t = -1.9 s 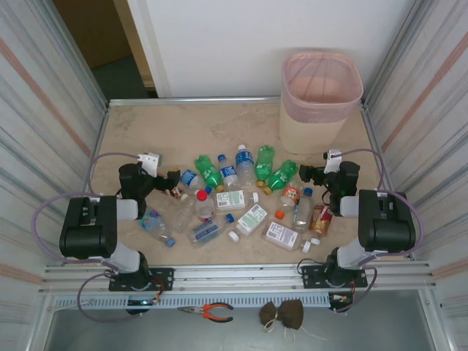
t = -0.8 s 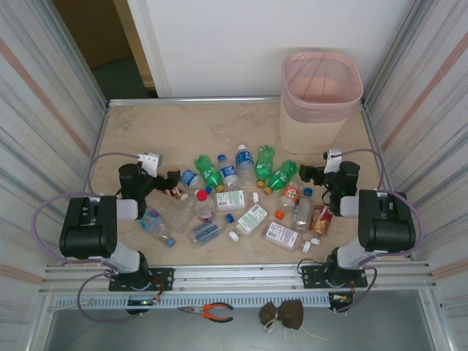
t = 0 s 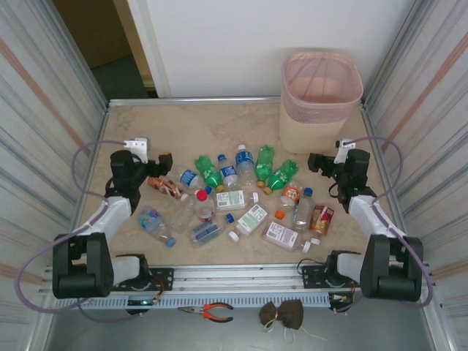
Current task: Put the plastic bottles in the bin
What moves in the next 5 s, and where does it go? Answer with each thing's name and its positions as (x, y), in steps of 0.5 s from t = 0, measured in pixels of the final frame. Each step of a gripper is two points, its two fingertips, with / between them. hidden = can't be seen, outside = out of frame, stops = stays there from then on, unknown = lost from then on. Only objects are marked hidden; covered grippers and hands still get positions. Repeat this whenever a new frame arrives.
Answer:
amber tea bottle with red and gold label: (320, 222) (320, 222) (320, 222) (321, 221) (321, 220) (322, 220) (330, 199) (340, 164) (330, 100) (315, 70) (305, 82)
robot's left gripper: (144, 151)/(168, 154) (139, 144)/(163, 143) (143, 157)/(165, 157) (139, 158)/(161, 156) (138, 158)/(160, 156) (136, 158)/(158, 155) stops
robot's right gripper: (314, 155)/(338, 157) (320, 178)/(341, 191) (320, 202)/(338, 218) (319, 212)/(334, 227) (319, 211)/(331, 224) (320, 210)/(333, 224) (325, 211)/(337, 223) (341, 160)/(355, 170) (329, 84)/(345, 90) (313, 54)/(329, 56) (297, 77)/(310, 78)

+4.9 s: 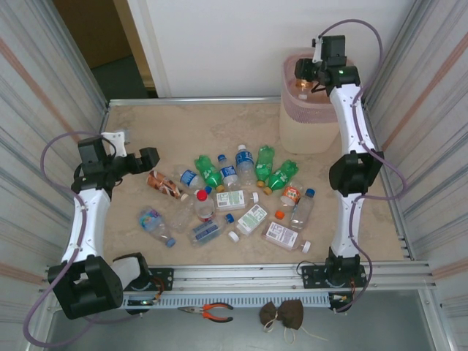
amber tea bottle with red and gold label: (305, 78) (303, 92) hidden hidden hidden hidden hidden hidden hidden hidden hidden
clear bottle with colourful blue label: (156, 226) (156, 226) (156, 226) (156, 226) (156, 226) (156, 226) (156, 226) (156, 226) (155, 222) (155, 189) (163, 151)
robot's left gripper: (136, 155)/(157, 153) (137, 155)/(158, 152) (138, 156)/(158, 153) (143, 158)/(162, 156) (143, 166)/(163, 161) (125, 194)/(145, 177) (138, 226)/(155, 206) (145, 230)/(158, 213) (145, 224)/(156, 210) (140, 184)/(153, 174) (155, 136)/(164, 140)
robot's right gripper: (301, 68)/(314, 69) (296, 94)/(308, 95) (295, 107)/(307, 107) (292, 109)/(308, 110) (297, 96)/(316, 97) (312, 81)/(334, 83) (316, 96)/(339, 99) (317, 98)/(339, 101) (317, 97)/(340, 100) (299, 114)/(320, 115) (251, 136)/(264, 124)

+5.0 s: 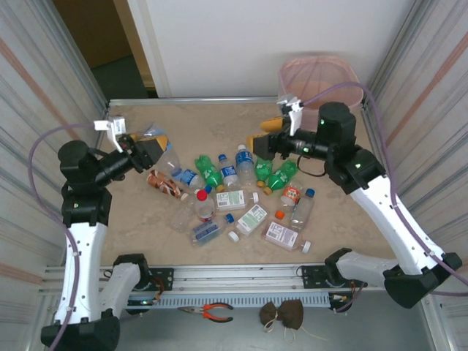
clear bottle with colourful blue label: (163, 151) (196, 146) (200, 140) (210, 132) (262, 93) (298, 73) (305, 84) (305, 91) hidden hidden hidden
robot's left gripper: (157, 135)/(166, 139) (191, 126)/(198, 135) (199, 121)/(206, 130) (199, 117)/(208, 127) (180, 114)/(194, 124) (181, 131)/(195, 140) (180, 146)/(195, 153) (183, 151)/(197, 156) (186, 159)/(200, 164) (193, 173)/(208, 181) (199, 189)/(212, 197)
robot's right gripper: (248, 138)/(261, 126) (204, 161)/(215, 138) (192, 150)/(205, 130) (195, 143)/(203, 131) (225, 114)/(236, 105) (295, 69)/(308, 67) (297, 90)/(308, 89) (300, 106)/(312, 104) (300, 105)/(316, 103) (311, 84)/(331, 82) (314, 96)/(334, 93)

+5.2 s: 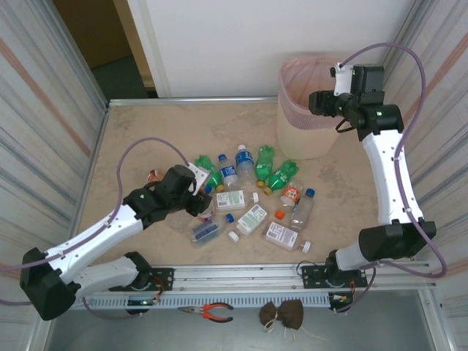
clear bottle with red cap: (205, 207) (205, 201) (214, 187) (234, 186) (249, 185) (252, 184) (255, 170) (282, 123) (316, 67) (318, 87) (313, 102)
robot's left gripper: (199, 192)/(208, 198) (200, 192)/(207, 196) (203, 171)/(210, 176) (227, 170)/(232, 177) (241, 171)/(243, 180) (244, 171)/(245, 181) (232, 158)/(237, 179) (201, 158)/(215, 171) (199, 163)/(214, 173) (203, 166)/(217, 175) (204, 166)/(218, 175)
robot's right gripper: (314, 99)/(334, 97) (316, 103)/(336, 101) (297, 122)/(316, 116) (255, 169)/(266, 150) (247, 199)/(252, 174) (251, 199)/(254, 181) (254, 189)/(258, 173) (278, 119)/(290, 108) (311, 70)/(325, 66) (313, 92)/(325, 89) (309, 112)/(322, 109)

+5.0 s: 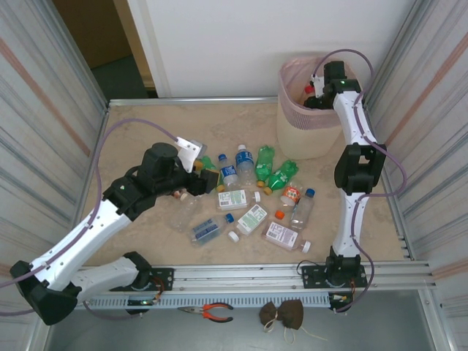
brown coffee bottle: (166, 186) (166, 186) (166, 186) (166, 186) (166, 186) (166, 186) (166, 186) (165, 184) (162, 177) (170, 163) (186, 155)
robot's left gripper: (204, 166)/(218, 175) (201, 166)/(216, 174) (178, 170)/(197, 171) (148, 181)/(166, 170) (147, 188)/(158, 173) (149, 188)/(159, 171) (154, 186)/(162, 172) (155, 185)/(162, 174) (149, 174)/(157, 164) (156, 149)/(163, 147) (180, 140)/(184, 148)
robot's right gripper: (309, 112)/(322, 109) (309, 109)/(326, 105) (317, 85)/(338, 81) (307, 114)/(328, 110) (306, 131)/(326, 128) (303, 132)/(323, 128) (301, 133)/(321, 128) (298, 134)/(318, 129) (290, 138)/(310, 132) (260, 153)/(275, 143) (220, 167)/(228, 150)

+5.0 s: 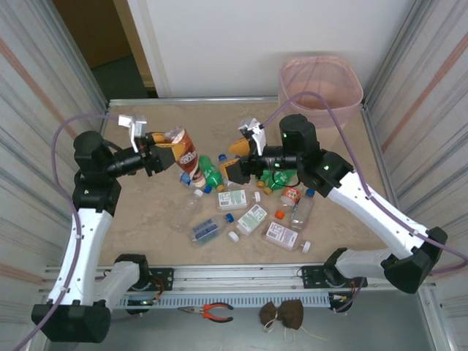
brown coffee bottle: (186, 155) (208, 158) (210, 159) (213, 157) (273, 111) (318, 79) (326, 79) (325, 90) (325, 101) (323, 107) (322, 108)
robot's left gripper: (178, 140)/(183, 148) (206, 143)/(206, 156) (209, 144)/(209, 157) (203, 138)/(206, 159) (196, 142)/(205, 161) (196, 148)/(205, 164) (196, 151)/(205, 166) (197, 161)/(207, 173) (196, 166)/(206, 177) (190, 170)/(202, 175) (180, 195)/(198, 199)
robot's right gripper: (221, 167)/(230, 150) (206, 171)/(212, 151) (206, 165)/(210, 151) (208, 161)/(212, 148) (260, 113)/(271, 107) (316, 70)/(330, 67) (324, 75)/(338, 72) (318, 100)/(332, 97) (315, 100)/(335, 96) (312, 84)/(334, 78) (310, 100)/(334, 94)

